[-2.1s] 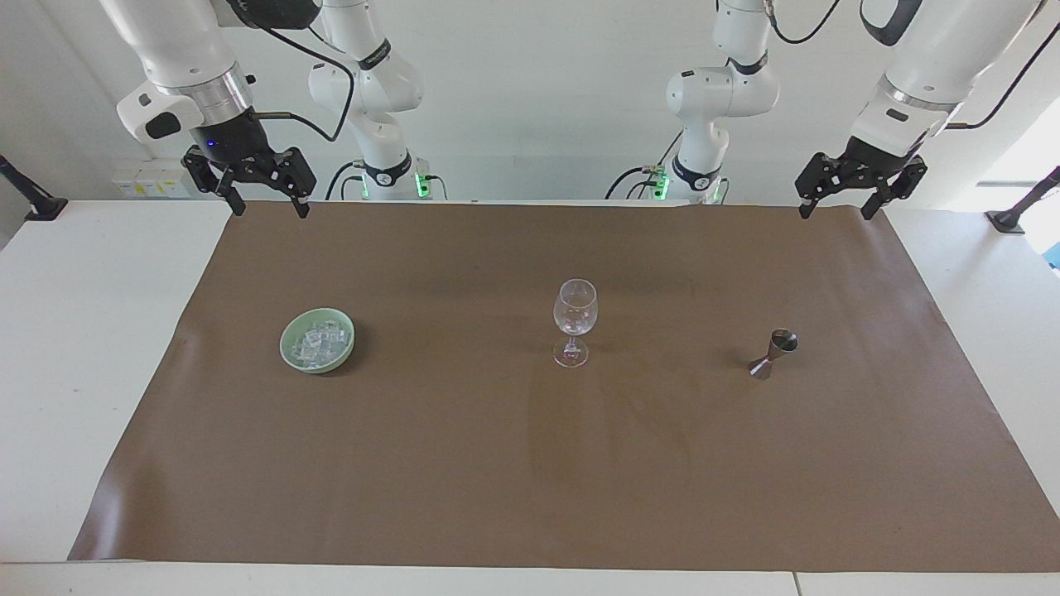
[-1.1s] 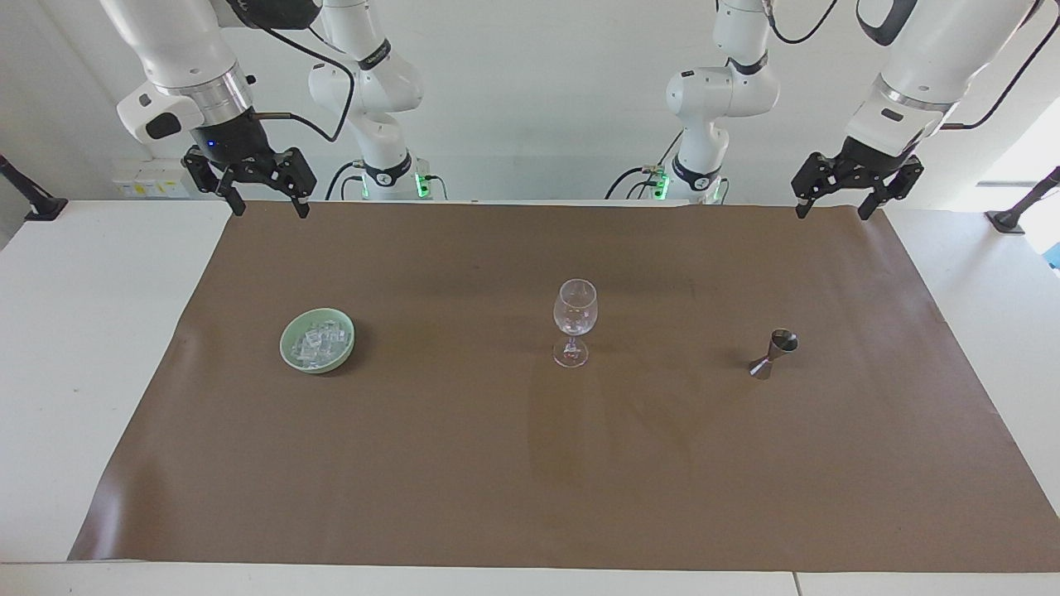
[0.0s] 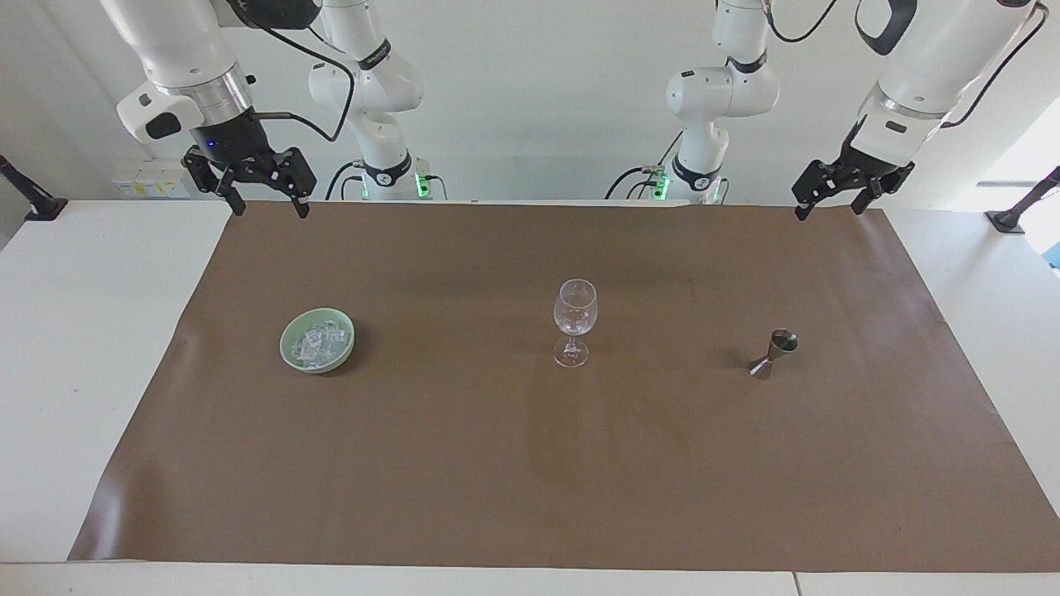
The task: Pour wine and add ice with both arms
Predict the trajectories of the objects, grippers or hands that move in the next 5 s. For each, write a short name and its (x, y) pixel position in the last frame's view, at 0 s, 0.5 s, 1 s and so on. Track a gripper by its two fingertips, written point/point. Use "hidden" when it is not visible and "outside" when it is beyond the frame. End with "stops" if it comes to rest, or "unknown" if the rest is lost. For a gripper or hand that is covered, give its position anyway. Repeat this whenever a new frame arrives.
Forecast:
robot's left gripper: (802, 215)/(855, 210) (834, 225)/(866, 209) (846, 248)/(852, 222) (855, 273)/(848, 242) (860, 296)/(848, 263) (854, 310)/(837, 275) (842, 322)/(819, 287) (834, 340)/(805, 304) (830, 360)/(798, 322) (824, 371)/(791, 332) (812, 378)/(780, 340)

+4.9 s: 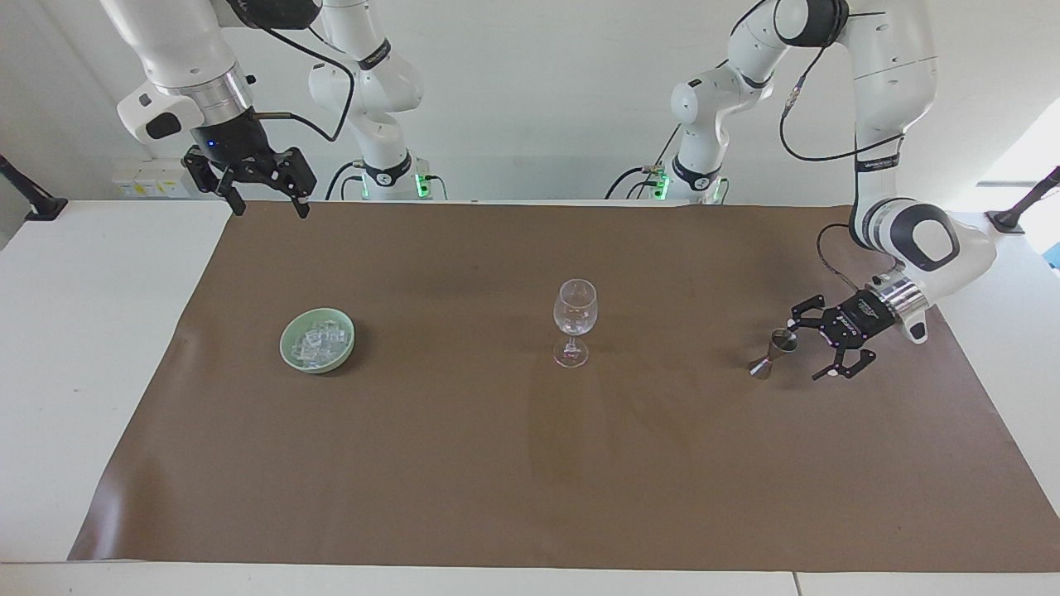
robot's left gripper: (815, 378)/(783, 340) (803, 382)/(771, 345) (796, 383)/(764, 346) (793, 385)/(761, 347) (792, 385)/(760, 348) (789, 384)/(758, 349) (783, 383)/(757, 353) (780, 381)/(757, 354) stops

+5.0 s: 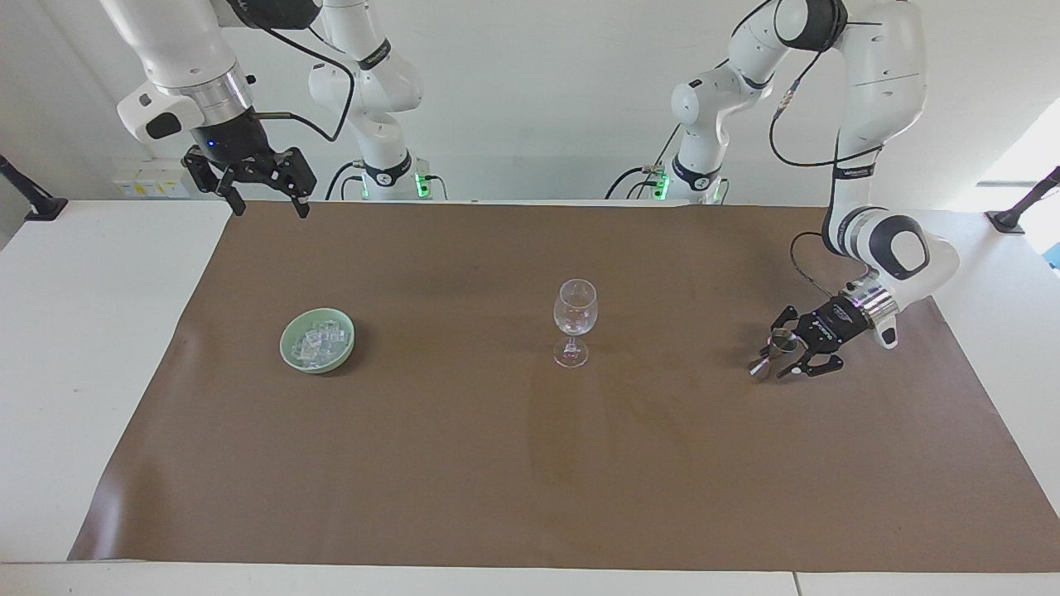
metal jigger: (773, 353) (777, 356) (777, 357) (777, 358) (785, 344) (767, 332) (734, 325) (705, 323) (647, 306) (631, 305) (624, 310)
robot's left gripper: (779, 376)/(763, 358) (774, 372)/(766, 363) (772, 371)/(764, 362) (777, 370)/(769, 361) (783, 361)/(775, 351) (763, 347)/(755, 336) (732, 342)/(724, 331) (682, 339)/(675, 327) (642, 323)/(636, 312) (624, 324)/(618, 313) (623, 328)/(617, 317)

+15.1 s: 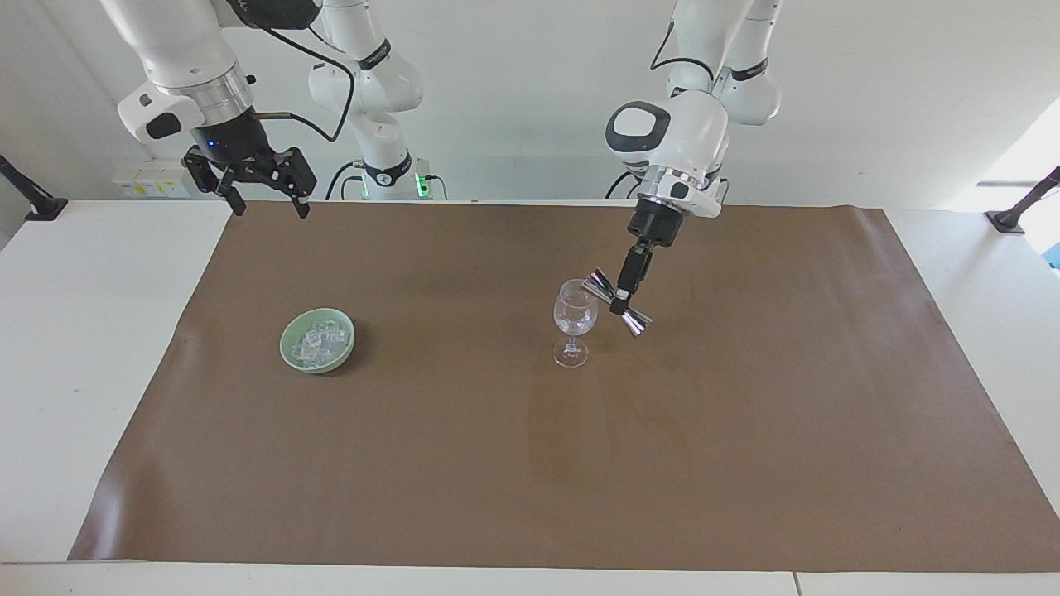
metal jigger: (616, 303) (613, 302) (616, 300) (638, 293) (650, 276) (659, 261) (677, 254) (704, 266) (746, 293) (760, 308) (767, 316)
robot's left gripper: (617, 314)/(617, 314) (612, 313)/(612, 314) (611, 313)/(610, 312) (637, 307)/(635, 304) (648, 289)/(645, 284) (653, 272)/(651, 265) (673, 268)/(671, 259) (720, 290)/(715, 281) (743, 315)/(738, 305) (758, 329)/(752, 319) (759, 332)/(753, 323)
robot's right gripper: (243, 211)/(302, 213) (243, 211)/(302, 213) (243, 211)/(302, 213) (243, 211)/(302, 213) (243, 211)/(302, 213) (243, 211)/(302, 213) (243, 211)/(302, 213) (243, 211)/(302, 213) (238, 211)/(298, 214) (238, 213)/(297, 216) (241, 252)/(296, 256)

